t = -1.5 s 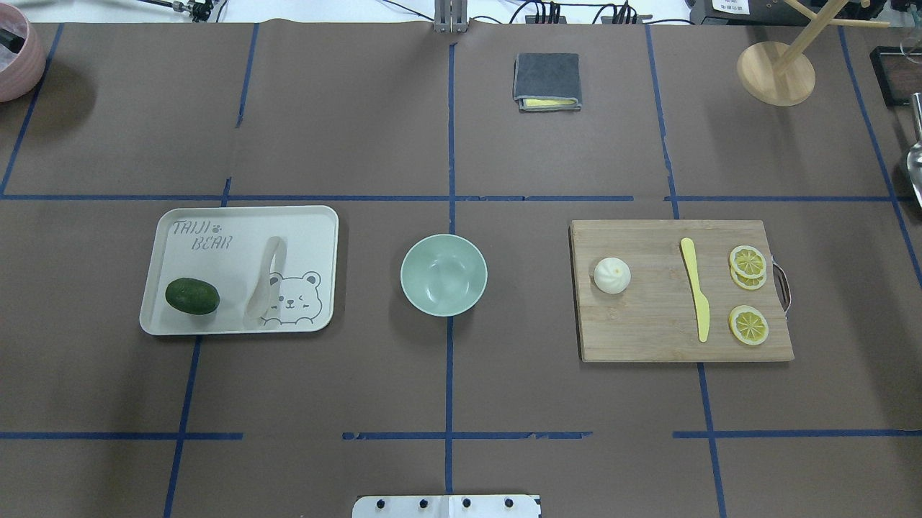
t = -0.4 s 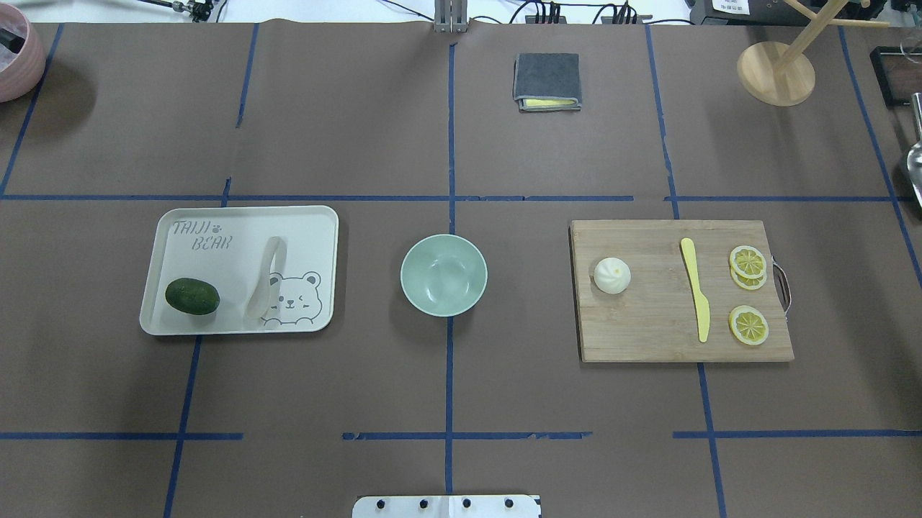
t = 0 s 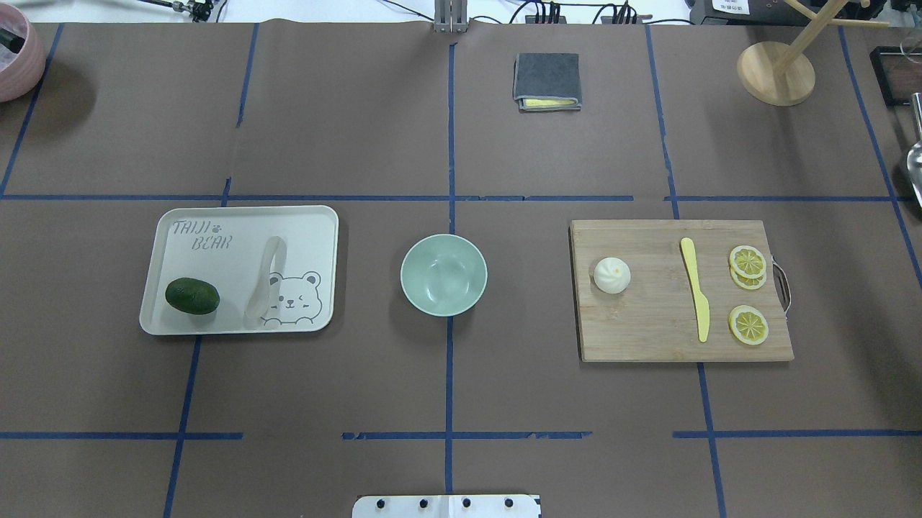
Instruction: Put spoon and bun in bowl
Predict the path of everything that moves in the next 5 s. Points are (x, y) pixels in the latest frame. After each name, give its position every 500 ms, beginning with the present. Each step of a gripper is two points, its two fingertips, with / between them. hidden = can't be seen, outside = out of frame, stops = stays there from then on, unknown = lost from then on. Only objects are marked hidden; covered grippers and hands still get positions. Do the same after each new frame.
white ceramic spoon: (265, 283) (265, 283) (265, 283) (265, 283) (265, 283) (265, 283) (265, 283) (265, 283) (265, 281) (296, 266) (331, 249)
robot's left gripper: outside outside (116, 121)/(163, 140) (203, 185)/(254, 198) (241, 233)/(290, 240) (246, 244)/(290, 250) (258, 250)/(284, 252) (262, 259)/(288, 260) (266, 263)/(284, 264) (273, 260)/(282, 260) (301, 236)/(309, 235)

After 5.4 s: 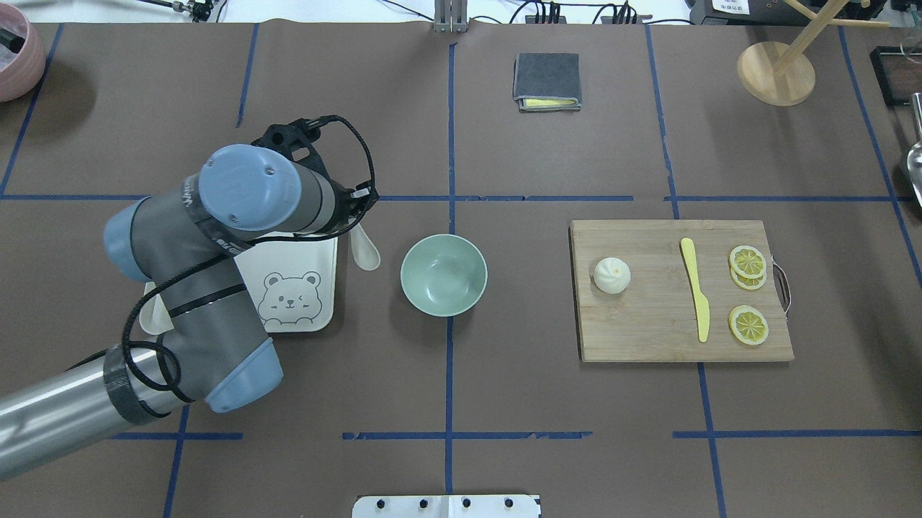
white ceramic spoon: (357, 236) (403, 253) (427, 266) stops
robot's left gripper: (344, 217)/(352, 213) (398, 235)/(406, 230) (415, 250)/(425, 245) (405, 254)/(434, 243) (355, 236)/(412, 236) (209, 147)/(268, 166) (2, 123)/(60, 140) outside outside stops
robot's right gripper: outside outside outside outside outside (880, 134)/outside (760, 149)/(816, 135) (672, 209)/(731, 195) (627, 257)/(682, 240) (599, 271)/(650, 254) (595, 275)/(641, 260)

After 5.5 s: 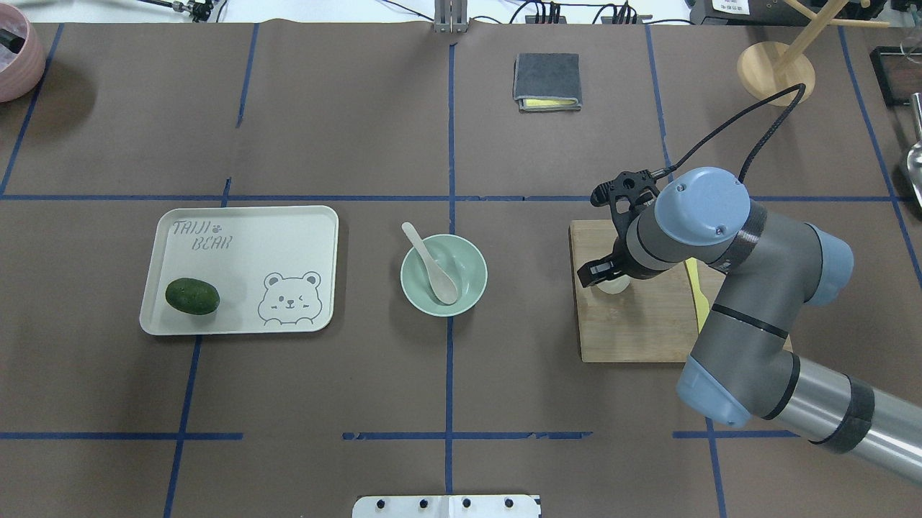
white steamed bun: (611, 275) (603, 272) (581, 264) (524, 255) (449, 271) stops
robot's right gripper: (592, 279)/(636, 263) (598, 275)/(622, 266) (578, 259)/(585, 257) (496, 245)/(501, 244) (438, 261)/(444, 261) (422, 267)/(465, 265) (463, 199)/(521, 191) (647, 103)/(703, 87) (849, 70)/(910, 50) outside outside

